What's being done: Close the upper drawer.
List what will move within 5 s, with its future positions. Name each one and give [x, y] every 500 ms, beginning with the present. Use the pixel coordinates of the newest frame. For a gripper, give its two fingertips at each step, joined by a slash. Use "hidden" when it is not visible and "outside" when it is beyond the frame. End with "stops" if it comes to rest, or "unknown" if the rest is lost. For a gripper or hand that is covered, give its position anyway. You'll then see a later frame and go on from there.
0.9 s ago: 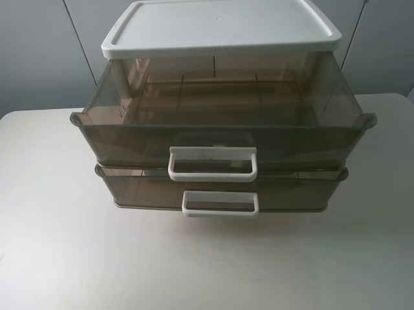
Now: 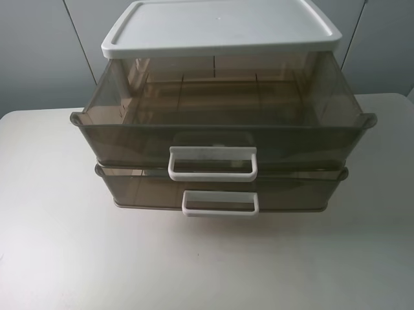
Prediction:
translucent brown drawer with white handle: [221, 108] [221, 108] [221, 108] [222, 107] [222, 106] [223, 92] [223, 89] [222, 89] [221, 80] [221, 74] [221, 74]
black robot gripper: outside outside [268, 63]/[282, 81] [248, 117]/[271, 135] [224, 181]/[257, 198] [215, 182]/[244, 201] [208, 174]/[252, 201] [202, 212]/[238, 236] [206, 175]/[234, 188] [206, 153]/[230, 160] [215, 140]/[255, 144]

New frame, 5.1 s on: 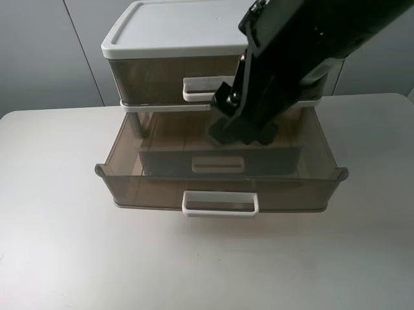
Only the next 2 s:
black robot gripper: [217, 138]/[260, 141] [379, 57]/[389, 70] outside outside outside

